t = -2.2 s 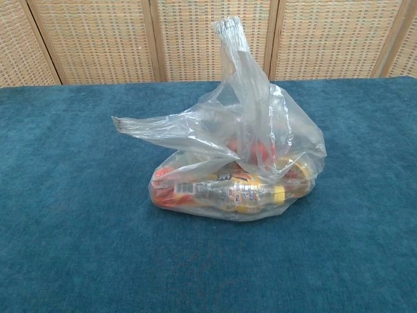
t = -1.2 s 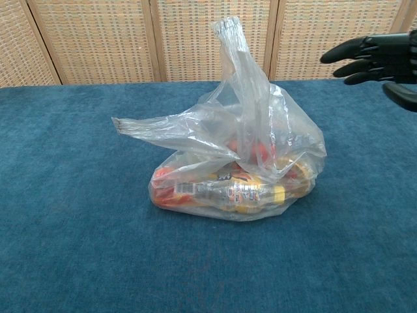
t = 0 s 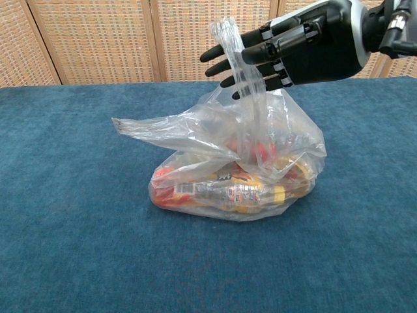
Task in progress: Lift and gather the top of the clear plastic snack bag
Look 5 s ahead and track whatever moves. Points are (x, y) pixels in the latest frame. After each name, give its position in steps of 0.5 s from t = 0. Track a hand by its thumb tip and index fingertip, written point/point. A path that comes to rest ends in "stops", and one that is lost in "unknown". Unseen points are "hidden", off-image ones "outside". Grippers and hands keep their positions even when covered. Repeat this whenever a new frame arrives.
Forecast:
clear plastic snack bag: (237, 149) (235, 145) (233, 140) (233, 142) (233, 143) (233, 142) (235, 141) (239, 140) (242, 135) stops
left robot hand: outside outside outside outside outside outside outside (0, 89)/(11, 10) (87, 138)/(120, 73) (140, 137)/(168, 68) (162, 124)/(191, 52)
right robot hand: (243, 55)/(201, 59) (185, 5)/(166, 31) (187, 0)/(160, 0) (192, 0)/(156, 0) (183, 0)/(146, 18) (184, 0)/(142, 8) (217, 0)/(190, 0) (252, 0)/(225, 0) (274, 0)/(246, 0) (281, 0)/(253, 0) (283, 0)/(255, 0)

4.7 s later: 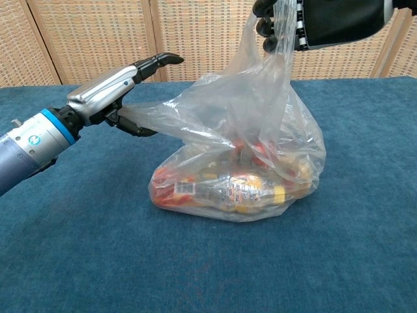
clear plastic snack bag: (244, 134) (244, 133) (243, 130) (242, 128) (240, 125) (238, 124) (236, 121) (233, 116) (231, 113) (235, 113) (237, 115)
left robot hand: (157, 132)/(183, 60) (166, 119)/(195, 47) (166, 96)/(190, 24) (170, 70)/(192, 16) (164, 38)/(181, 0) (160, 30)/(173, 3) (157, 25)/(169, 5) outside outside outside outside
right robot hand: (283, 0)/(255, 0) (283, 0)/(255, 0) (284, 0)/(257, 0) (285, 0)/(258, 0) (289, 0)/(261, 0) (289, 0)/(262, 0) (288, 0)/(260, 0) (281, 0)/(250, 0) (266, 0)/(227, 0) (257, 0)/(218, 0) (242, 0)/(203, 0)

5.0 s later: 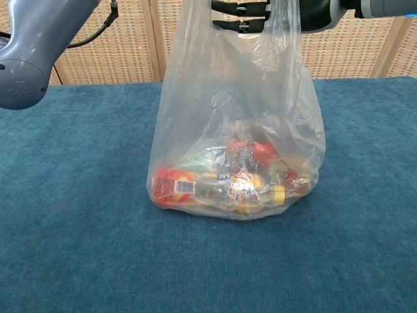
clear plastic snack bag: (237, 115) (238, 115) (238, 116) (237, 116) (238, 117) (242, 118) (246, 119) (247, 120) (250, 119) (252, 116) (253, 113)
right robot hand: (242, 0)/(203, 0) (239, 0)/(200, 0) (235, 0)/(195, 0) (229, 0)/(190, 0) (228, 0)/(190, 0) (241, 0)/(209, 0) (254, 0)/(228, 0) (261, 0)/(237, 0) (267, 0)/(246, 0) (272, 0)/(252, 0) (275, 0)/(255, 0)

